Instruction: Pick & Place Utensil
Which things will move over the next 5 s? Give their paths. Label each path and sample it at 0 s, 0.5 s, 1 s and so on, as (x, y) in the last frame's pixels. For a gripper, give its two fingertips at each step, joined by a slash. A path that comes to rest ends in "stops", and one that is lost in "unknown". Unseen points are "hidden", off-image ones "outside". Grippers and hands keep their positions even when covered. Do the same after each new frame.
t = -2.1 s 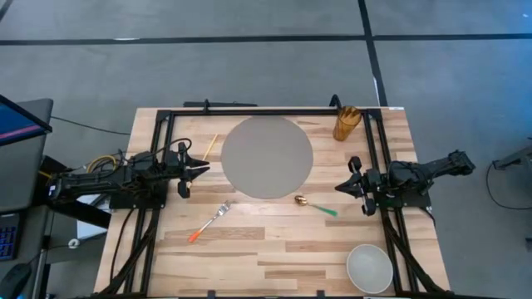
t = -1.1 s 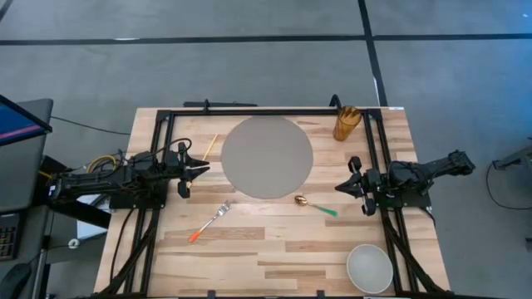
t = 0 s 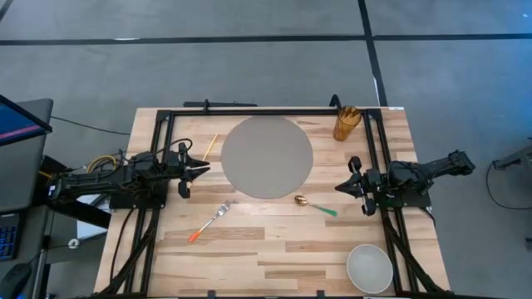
robot's left gripper: (210, 164)/(210, 168) (210, 163)/(210, 167) (209, 160)/(209, 164) (206, 156)/(207, 160) (207, 155)/(207, 159) (208, 153)/(208, 157) (216, 148)/(216, 151) (224, 147)/(224, 150) stops
robot's right gripper: (336, 188)/(336, 188) (336, 189)/(336, 188) (336, 189)/(336, 188) (336, 188)/(336, 188) (336, 188)/(336, 187) (349, 170)/(349, 170) (350, 164)/(350, 161) (335, 201)/(333, 194) (355, 241)/(354, 234) (364, 250)/(365, 244) (364, 252)/(364, 245)

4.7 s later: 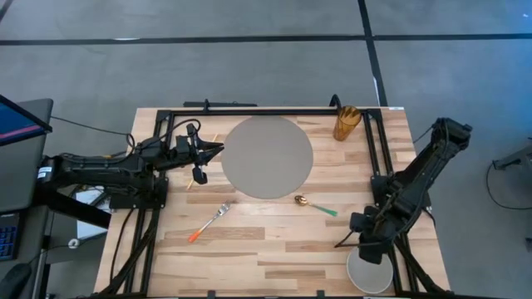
white bowl: (370, 268) (372, 265) (367, 265) (353, 256) (324, 228) (292, 181) (275, 166) (272, 169) stops
robot's right gripper: (360, 248)/(361, 242) (365, 249)/(365, 243) (364, 250)/(364, 243) (356, 242)/(357, 242) (316, 198)/(316, 198) (296, 140)/(296, 139) (275, 156)/(275, 155) (275, 157)/(275, 156) (274, 154)/(275, 151) (285, 142)/(286, 138) (304, 151)/(304, 148)

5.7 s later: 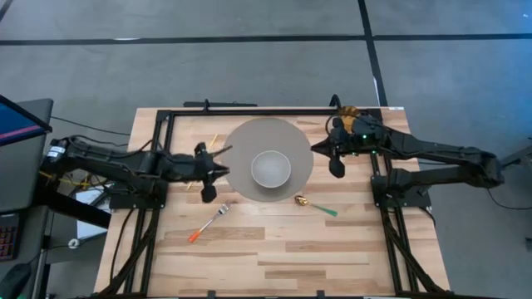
orange-handled fork: (210, 221) (210, 222) (210, 223) (218, 217) (226, 212) (233, 203) (241, 187) (249, 170) (252, 169) (255, 168) (260, 166)
robot's left gripper: (229, 170)/(230, 173) (211, 205)/(212, 209) (203, 217)/(206, 223) (210, 221)/(212, 226) (213, 221)/(213, 221) (246, 192)/(246, 193) (254, 162)/(254, 162) (249, 172)/(249, 172) (253, 169)/(253, 170) (256, 168)/(256, 168) (260, 168)/(260, 168)
robot's right gripper: (311, 150)/(311, 149) (309, 149)/(309, 148) (308, 148)/(308, 147) (308, 148)/(308, 147) (308, 147)/(308, 147) (307, 145)/(307, 145) (307, 145)/(307, 144) (293, 144)/(293, 143) (274, 153)/(274, 153) (269, 163)/(269, 163) (273, 165)/(273, 165)

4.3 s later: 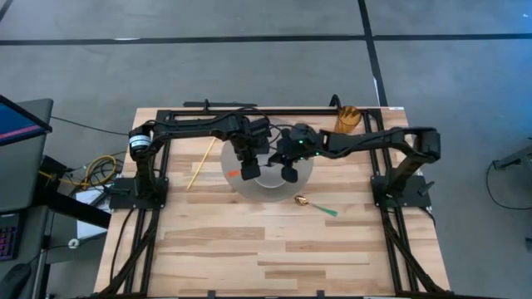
robot's left gripper: (255, 168)/(255, 169) (260, 167)/(260, 167) (261, 167)/(261, 168) (255, 171)/(255, 171) (264, 161)/(264, 161) (259, 167)/(259, 167) (260, 164)/(260, 167) (264, 157)/(264, 161) (249, 143)/(249, 148) (226, 142)/(227, 148) (227, 145)/(227, 150)
robot's right gripper: (268, 161)/(268, 161) (272, 165)/(272, 165) (273, 164)/(273, 164) (285, 149)/(285, 149) (294, 135)/(294, 135) (295, 136)/(295, 136) (295, 136)/(295, 136) (295, 137)/(295, 137) (302, 146)/(302, 146) (318, 163)/(318, 163) (316, 182)/(316, 176)

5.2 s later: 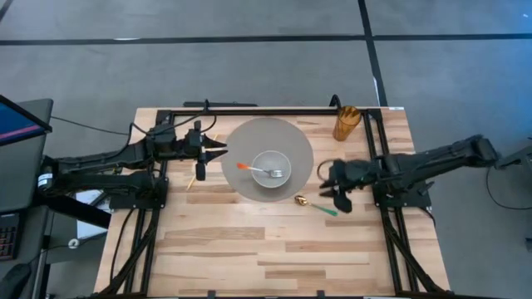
green-handled gold spoon: (315, 206) (315, 206) (315, 205) (306, 193) (295, 178) (286, 162) (285, 162) (283, 164) stops
robot's right gripper: (319, 195)/(319, 189) (319, 208)/(320, 202) (317, 210)/(319, 205) (314, 208)/(314, 207) (291, 184)/(291, 184) (286, 165)/(286, 164) (286, 163)/(286, 161) (285, 159)/(284, 155) (306, 133)/(307, 129) (342, 119)/(345, 117) (336, 125)/(339, 123)

